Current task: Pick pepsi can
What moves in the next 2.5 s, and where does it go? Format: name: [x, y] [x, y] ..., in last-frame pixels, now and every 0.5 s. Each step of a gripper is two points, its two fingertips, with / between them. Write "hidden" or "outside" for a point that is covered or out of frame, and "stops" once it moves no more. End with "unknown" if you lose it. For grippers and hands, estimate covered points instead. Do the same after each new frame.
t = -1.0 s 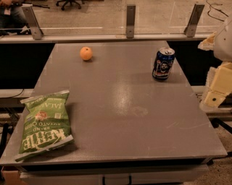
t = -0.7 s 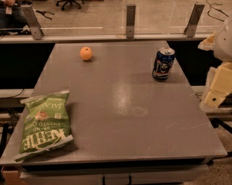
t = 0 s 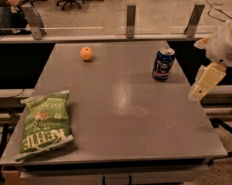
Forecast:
robot gripper: [192, 98]/[195, 44] [181, 91]/[190, 43] [166, 86]/[179, 45] [158, 82]/[170, 50] [154, 74]/[163, 54] [153, 68]/[159, 57]

